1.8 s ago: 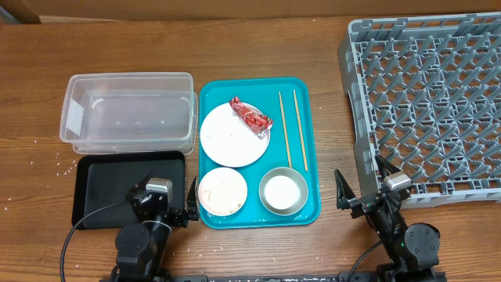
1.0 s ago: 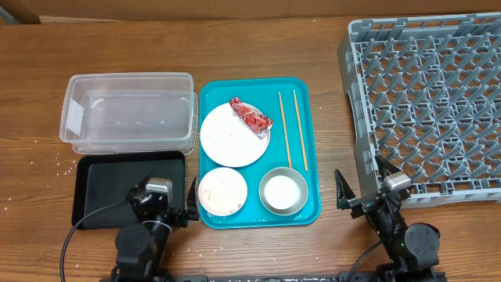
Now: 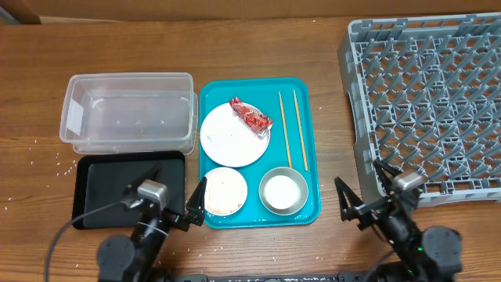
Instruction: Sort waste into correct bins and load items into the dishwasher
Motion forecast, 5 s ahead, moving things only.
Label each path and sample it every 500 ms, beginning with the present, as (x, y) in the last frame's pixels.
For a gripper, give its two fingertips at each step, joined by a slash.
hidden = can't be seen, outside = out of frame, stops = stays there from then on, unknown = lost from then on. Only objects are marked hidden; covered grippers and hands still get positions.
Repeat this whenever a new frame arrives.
white cup: (282, 192) (282, 192) (282, 192) (280, 169) (279, 149) (279, 145) (305, 146) (350, 149) (395, 152) (413, 154) (413, 154)
robot's left gripper: (163, 164)/(204, 177) (179, 136)/(217, 138) (254, 175)/(277, 181) (266, 186)/(266, 186) (272, 146)/(272, 146) (273, 139)/(273, 139) (262, 140)/(275, 144) (247, 147)/(269, 149) (246, 147)/(268, 149) (229, 179)/(257, 180) (242, 190)/(243, 190)
robot's right gripper: (336, 178)/(372, 160) (334, 147)/(372, 138) (333, 141)/(368, 142) (333, 140)/(368, 141) (300, 147)/(313, 131) (287, 162)/(292, 145) (330, 136)/(343, 131) (431, 132)/(452, 150) (409, 132)/(442, 159) (336, 129)/(370, 136) (326, 131)/(360, 136)

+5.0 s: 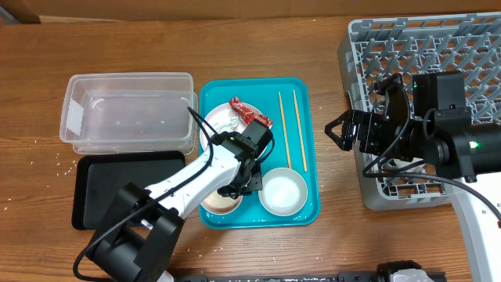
small pink bowl: (220, 190) (190, 184) (161, 177) (154, 168) (150, 163) (156, 162) (182, 169) (211, 181) (223, 195) stops
white rice: (221, 194) (184, 197) (147, 200) (142, 199) (145, 197) (146, 198) (146, 198) (146, 195) (143, 186) stops
robot's left gripper: (242, 190)/(243, 190) (206, 164)/(206, 164) (157, 166)/(157, 166) (154, 156)/(154, 156) (152, 156)/(152, 156) (156, 156)/(156, 156) (164, 151)/(164, 151) (231, 183)/(231, 183) (222, 189)/(254, 190) (214, 131)/(239, 132) (212, 124)/(212, 124)

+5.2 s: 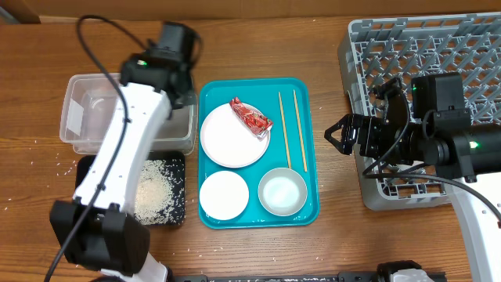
red wrapper: (251, 117) (251, 117) (252, 125) (185, 97) (184, 104) (183, 111) (182, 118) stops
robot's left gripper: (170, 99)/(170, 99) (202, 102)/(230, 97) (247, 128)/(247, 128) (177, 91)/(177, 91) (135, 127)/(168, 117) (110, 168)/(165, 156) (123, 141)/(175, 142) (148, 166)/(191, 171) (156, 165)/(197, 171) stops
robot's right gripper: (326, 136)/(360, 142) (326, 137)/(360, 143) (326, 138)/(360, 143) (326, 139)/(360, 145) (327, 134)/(363, 140) (329, 134)/(364, 139) (329, 134)/(364, 139) (329, 134)/(364, 139) (329, 134)/(364, 139) (308, 135)/(338, 136) (297, 189)/(314, 189)

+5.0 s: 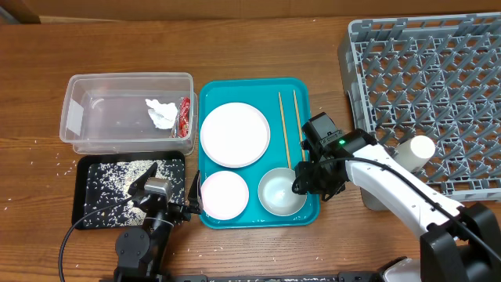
small pink bowl: (224, 195) (224, 195) (224, 195) (224, 195) (224, 195) (224, 195) (224, 195) (224, 195) (224, 195) (225, 195) (252, 164)
grey bowl: (283, 191) (288, 172) (309, 144) (386, 89) (425, 90) (417, 102) (408, 101) (394, 112) (384, 122) stops
robot's right gripper: (297, 189)/(314, 189) (304, 190)/(306, 190) (329, 137)/(330, 137) (421, 94)/(422, 94) (430, 111)/(430, 111) (427, 108)/(427, 108) (424, 111)/(424, 111) (375, 131)/(386, 129) (256, 153)/(275, 151) (246, 192)/(256, 191) (278, 174)/(278, 174)

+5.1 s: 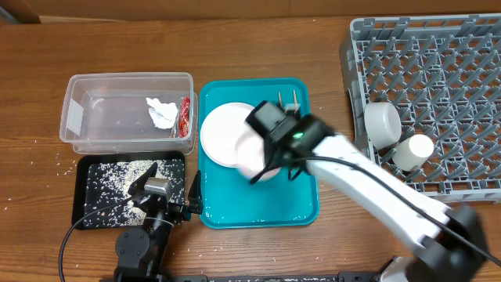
small pink bowl: (259, 156) (383, 51) (412, 52) (399, 67) (387, 72) (378, 77) (377, 77) (377, 77) hidden (377, 76) (377, 76)
pale pink plate: (235, 135) (235, 135) (235, 135) (235, 135) (235, 135) (235, 135) (234, 136) (252, 127) (372, 55) (442, 55) (434, 87)
robot's right gripper: (289, 149)/(289, 149) (433, 54)/(434, 54) (420, 62)/(420, 62) (423, 61)/(424, 61) (401, 70)/(405, 68) (341, 79)/(364, 69) (251, 145)/(271, 144) (268, 152)/(268, 152) (434, 74)/(434, 74) (460, 76)/(460, 76) (427, 83)/(440, 81)

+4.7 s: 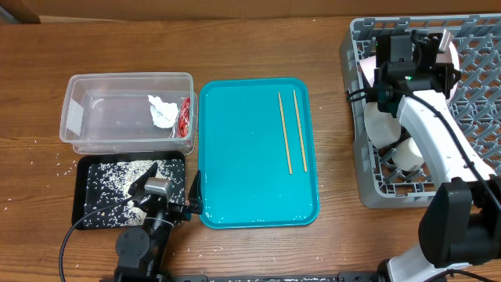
pale pink plate: (435, 70) (433, 97) (432, 103) stops
wooden chopstick: (285, 133) (285, 133) (285, 133) (285, 133) (290, 124) (296, 113) (368, 92) (441, 70) (474, 63) (487, 123) (492, 147)
robot's right gripper: (458, 78)/(458, 78) (403, 79)/(419, 76) (363, 82)/(380, 81) (281, 133)/(291, 130) (290, 145)/(290, 144) (301, 125)/(301, 125) (439, 89)/(440, 89) (431, 91)/(431, 91) (459, 95)/(459, 96) (493, 117)/(493, 117) (490, 138)/(499, 149)

